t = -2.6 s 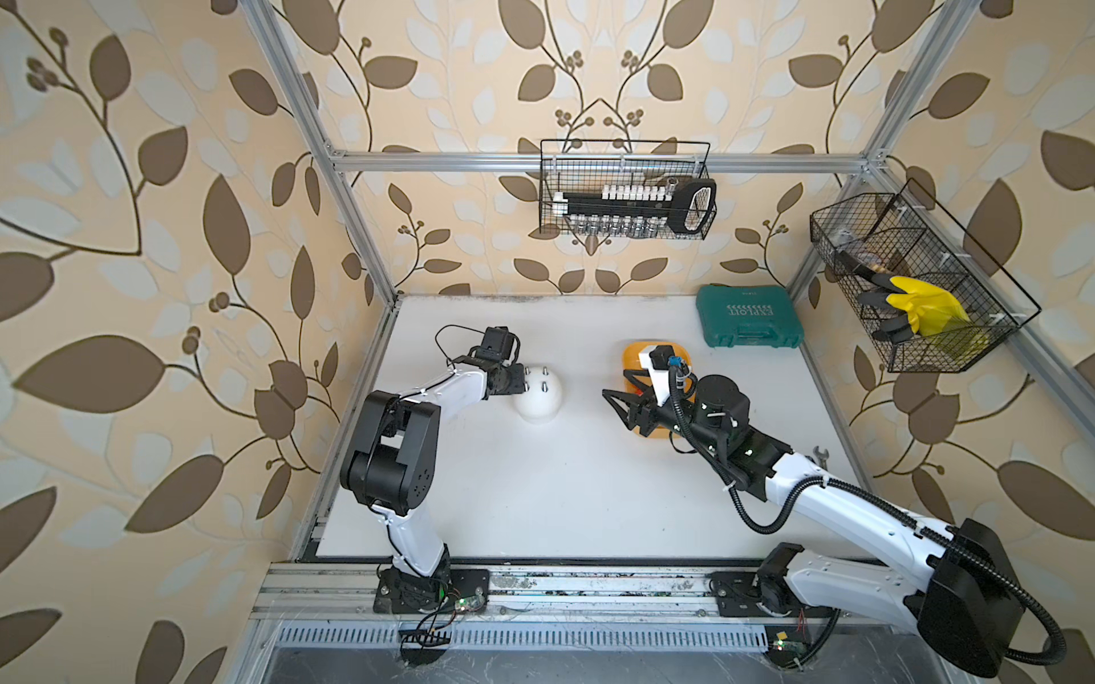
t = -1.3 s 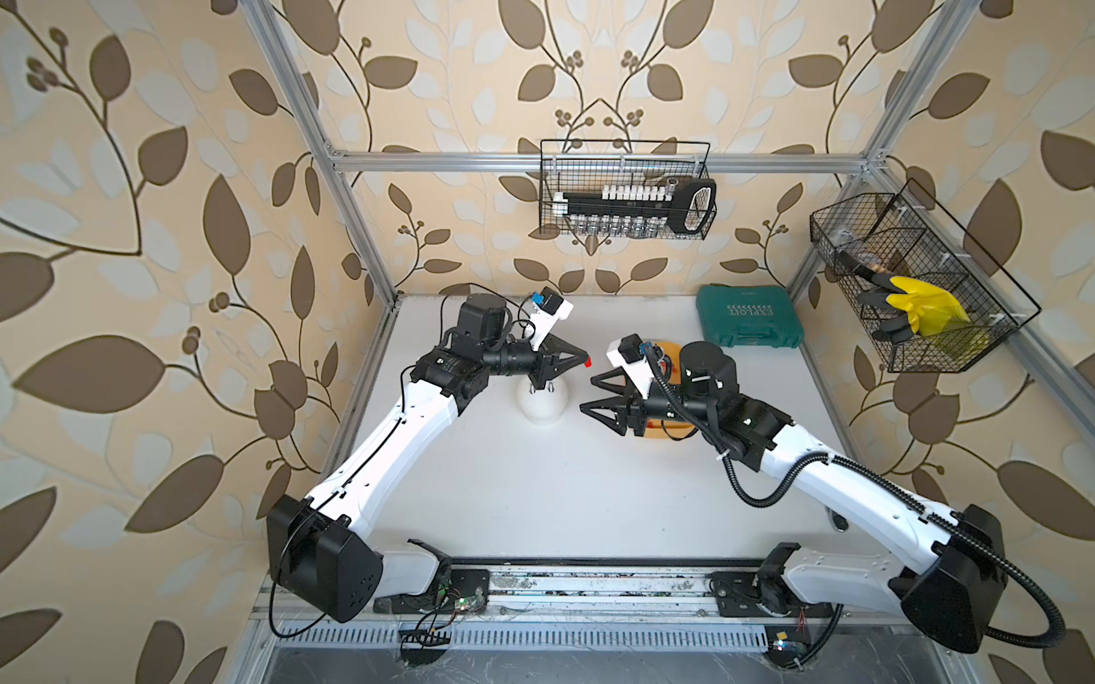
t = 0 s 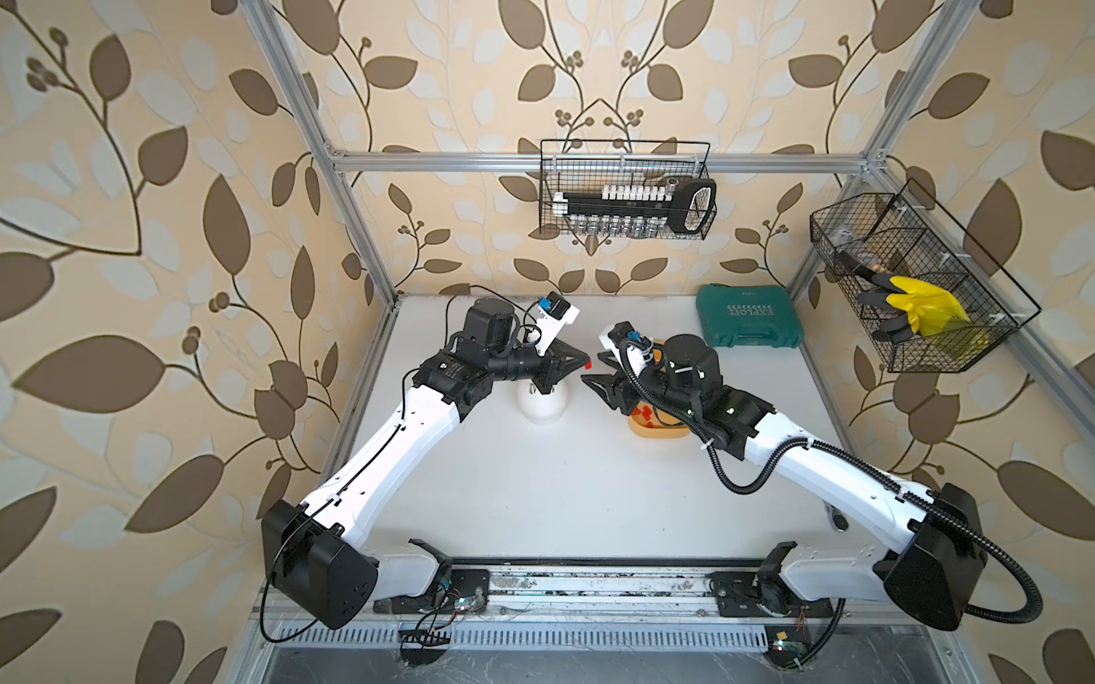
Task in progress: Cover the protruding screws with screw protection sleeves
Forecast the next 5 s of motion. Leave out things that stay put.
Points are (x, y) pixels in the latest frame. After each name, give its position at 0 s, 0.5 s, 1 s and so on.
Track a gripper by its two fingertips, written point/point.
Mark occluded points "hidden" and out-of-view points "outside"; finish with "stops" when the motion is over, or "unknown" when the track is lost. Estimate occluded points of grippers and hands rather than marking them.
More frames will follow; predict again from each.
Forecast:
red screw protection sleeve: (587, 364) (587, 364) (589, 363) (590, 361) (590, 361) (590, 361) (590, 360) (591, 359) (597, 385) (619, 487) (626, 506)
robot's left gripper: (586, 358)/(588, 360) (587, 358)/(589, 359) (587, 357)/(589, 359) (587, 357)/(589, 358) (588, 355)/(589, 357) (588, 354)/(590, 356) (587, 353)/(590, 356) (587, 353)/(590, 356) (589, 355)/(591, 357) (581, 361)/(584, 363) (582, 452)/(591, 458)
robot's right gripper: (582, 378)/(598, 359) (581, 374)/(597, 355) (582, 367)/(592, 356) (582, 365)/(590, 355) (582, 363)/(586, 358) (584, 361)/(585, 359) (583, 361)/(584, 360) (583, 361)/(583, 360) (579, 364)/(585, 357) (607, 362)/(622, 350) (642, 464)/(654, 461)

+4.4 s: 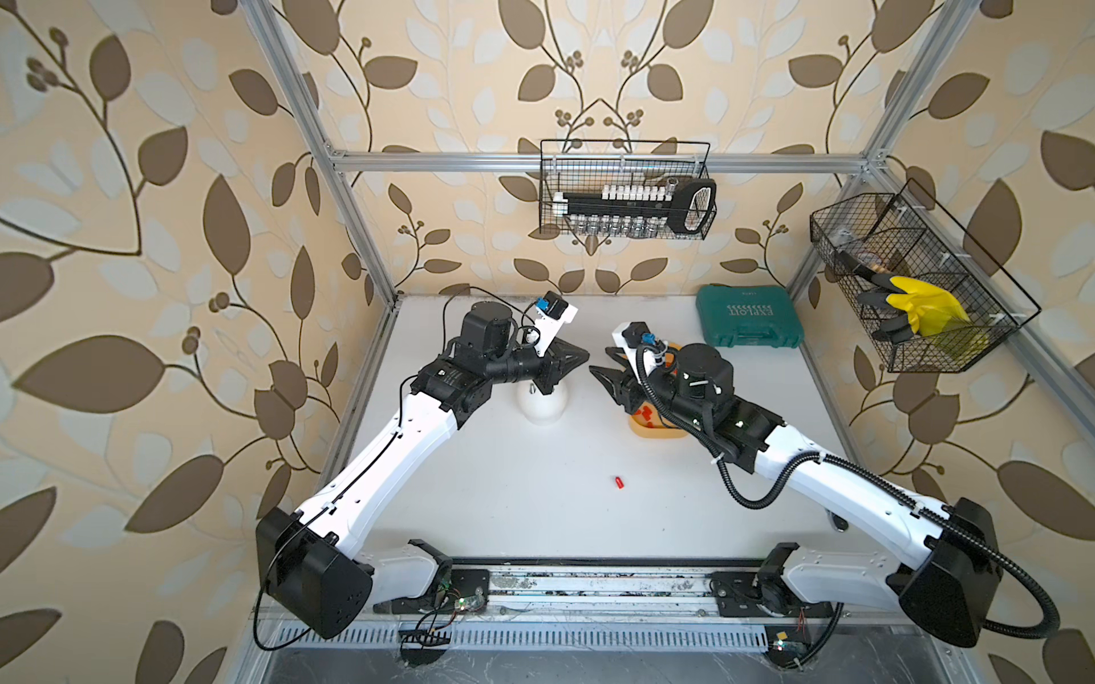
red screw protection sleeve: (618, 482) (626, 506) (626, 506) hidden hidden (626, 510) hidden hidden hidden hidden (534, 385)
robot's left gripper: (587, 355)/(589, 357) (580, 440)/(589, 446) (557, 458)/(569, 464) (552, 456)/(564, 462) (551, 456)/(564, 462) (551, 455)/(563, 461) (533, 440)/(547, 445) (473, 423)/(488, 421) (469, 431)/(484, 428) (471, 431)/(494, 431) (469, 432)/(495, 431)
robot's right gripper: (591, 367)/(606, 352) (642, 434)/(655, 431) (643, 519)/(653, 516) (624, 507)/(638, 501) (622, 509)/(633, 505) (622, 506)/(627, 504) (612, 481)/(616, 479) (579, 395)/(583, 393) (545, 356)/(548, 354) (535, 374)/(538, 372) (533, 381)/(536, 379)

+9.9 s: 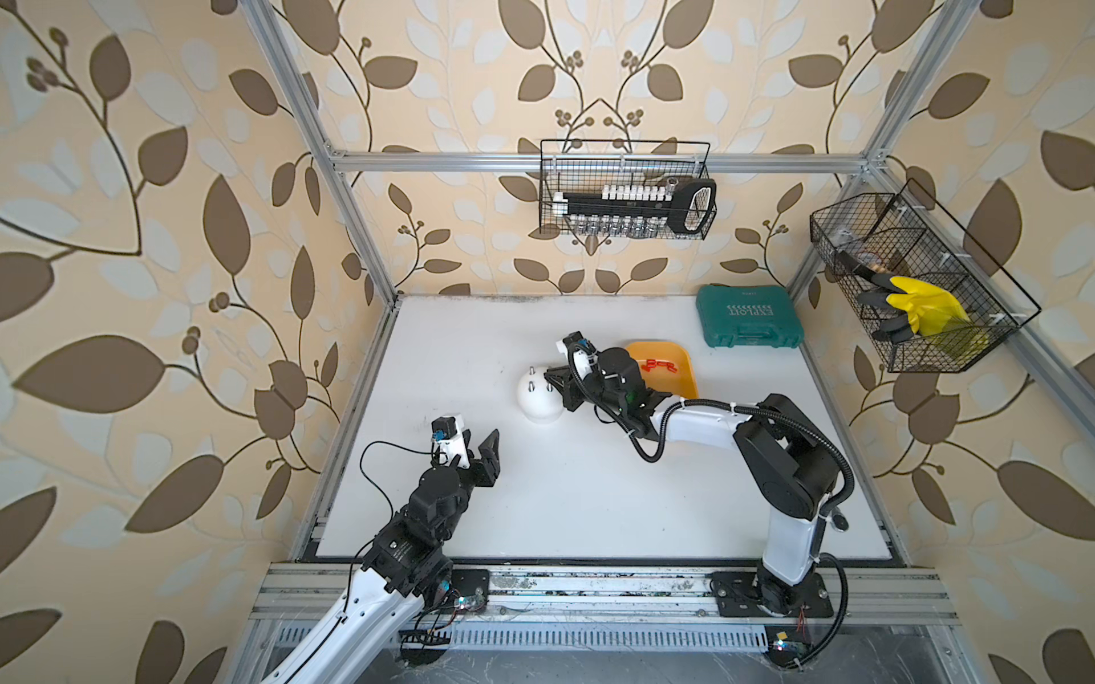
robot's left gripper: (470, 433)/(496, 432) (470, 433)/(496, 432) (470, 433)/(497, 433) (479, 422)/(506, 423) (488, 389)/(517, 388) (487, 395)/(516, 394) (487, 395)/(516, 394) (495, 388)/(524, 388) (582, 352)/(607, 360) (578, 378)/(601, 386) (575, 384)/(598, 392)
robot's right gripper: (545, 375)/(547, 373) (548, 378)/(550, 376) (548, 386)/(557, 379) (559, 346)/(576, 341) (553, 388)/(571, 388) (554, 383)/(571, 384) (551, 381)/(567, 383) (556, 374)/(574, 374) (652, 356)/(659, 358) (637, 387)/(647, 389) (633, 390)/(642, 391)

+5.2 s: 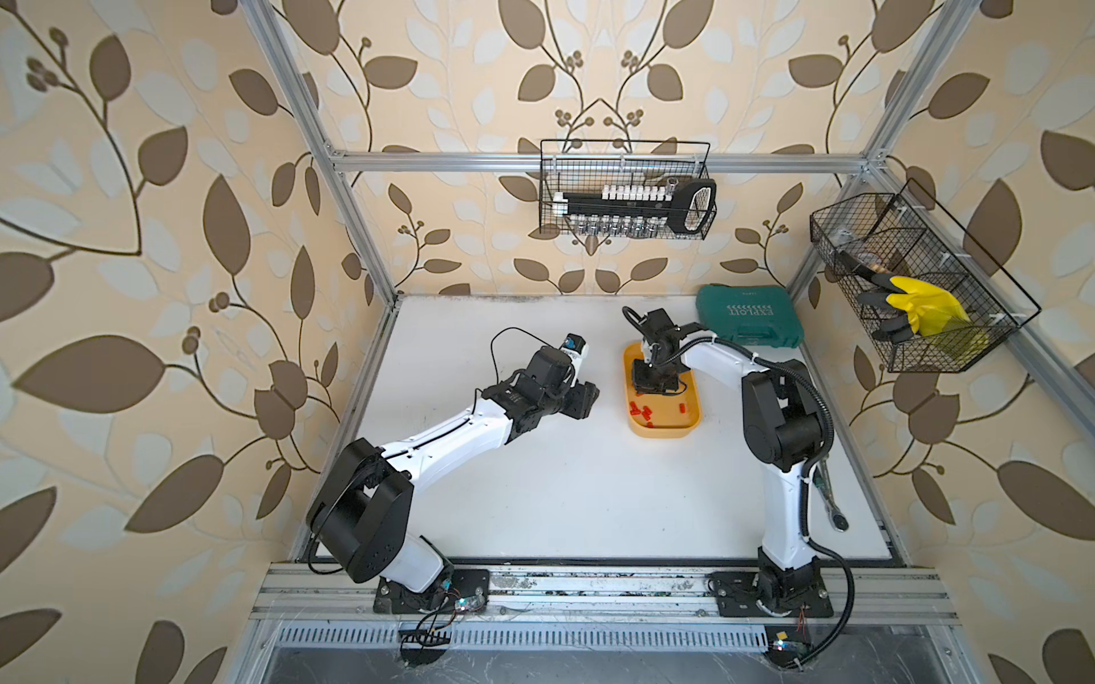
red screw protection sleeve: hidden hidden hidden hidden hidden hidden hidden (638, 361) (608, 365) (580, 368) (566, 368)
robot's left gripper: (574, 385)/(598, 393) (574, 384)/(598, 393) (558, 381)/(583, 388) (555, 379)/(580, 386) (555, 380)/(579, 387) (554, 381)/(579, 388) (555, 381)/(580, 388) (563, 381)/(587, 389) (566, 383)/(584, 393) (525, 372)/(539, 374) (539, 375)/(551, 386)
robot's right gripper: (639, 391)/(643, 392) (645, 386)/(653, 387) (646, 374)/(654, 370) (633, 371)/(641, 368) (632, 381)/(639, 378) (635, 384)/(639, 382) (636, 379)/(639, 378) (639, 355)/(643, 355) (600, 355)/(603, 356) (575, 362)/(576, 363) (564, 359)/(564, 360)

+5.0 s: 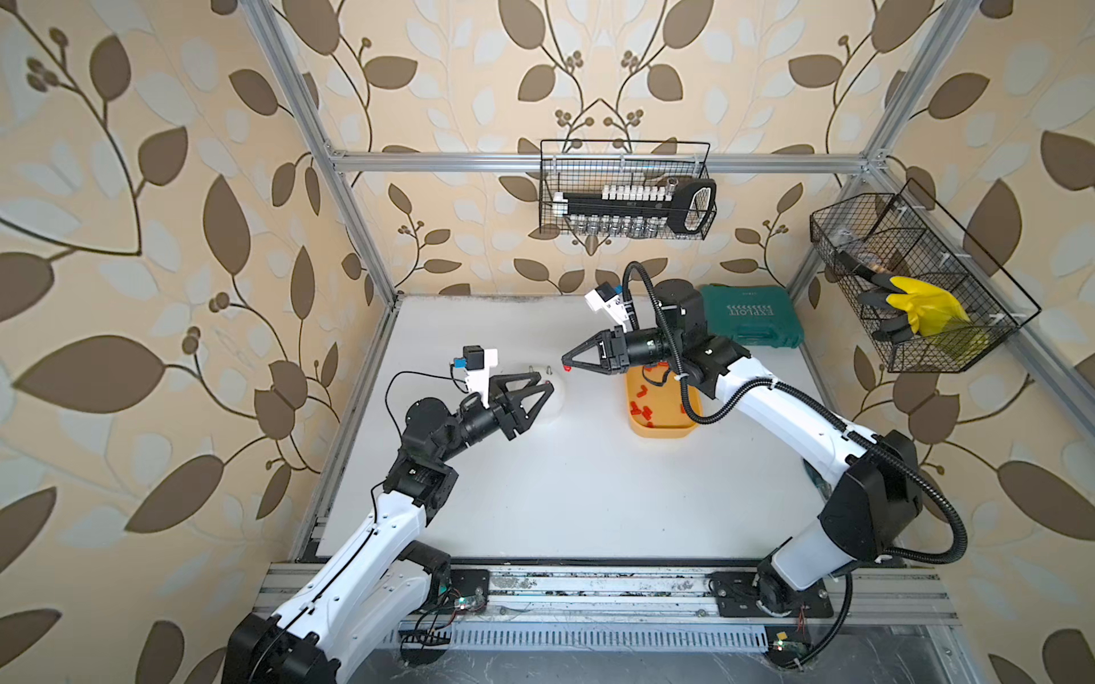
red screw protection sleeve: (566, 368) (558, 376) (558, 384) (557, 383) (554, 381) (555, 384) (574, 374) (591, 364) (586, 362) stops
robot's left gripper: (539, 375)/(552, 386) (547, 381)/(563, 399) (548, 378)/(563, 393) (551, 378)/(562, 389) (550, 381)/(554, 385) (553, 385)/(554, 386) (522, 365)/(532, 370) (546, 340)/(552, 349) (563, 350)/(567, 363) (570, 354)/(575, 366) (573, 357)/(576, 366)
robot's right gripper: (564, 359)/(564, 360) (555, 369)/(555, 370) (555, 378)/(556, 377) (552, 379)/(554, 379) (556, 379)/(557, 378) (561, 389)/(563, 388) (584, 378)/(585, 377) (598, 366)/(599, 365) (591, 368)/(591, 367) (584, 371)/(584, 369) (582, 372)/(582, 370)

